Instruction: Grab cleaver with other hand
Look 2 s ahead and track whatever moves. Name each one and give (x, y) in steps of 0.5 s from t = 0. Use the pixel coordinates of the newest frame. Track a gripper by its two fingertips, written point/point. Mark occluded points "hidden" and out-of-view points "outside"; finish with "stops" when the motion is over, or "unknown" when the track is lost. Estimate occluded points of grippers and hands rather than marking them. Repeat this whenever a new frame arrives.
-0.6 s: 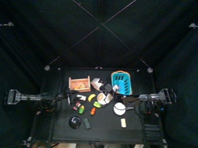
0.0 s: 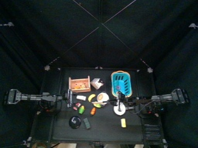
left gripper: (80, 94)/(79, 104) (84, 96)/(83, 104) (88, 97)/(87, 105) (92, 99)/(91, 105) (91, 100)/(91, 103)

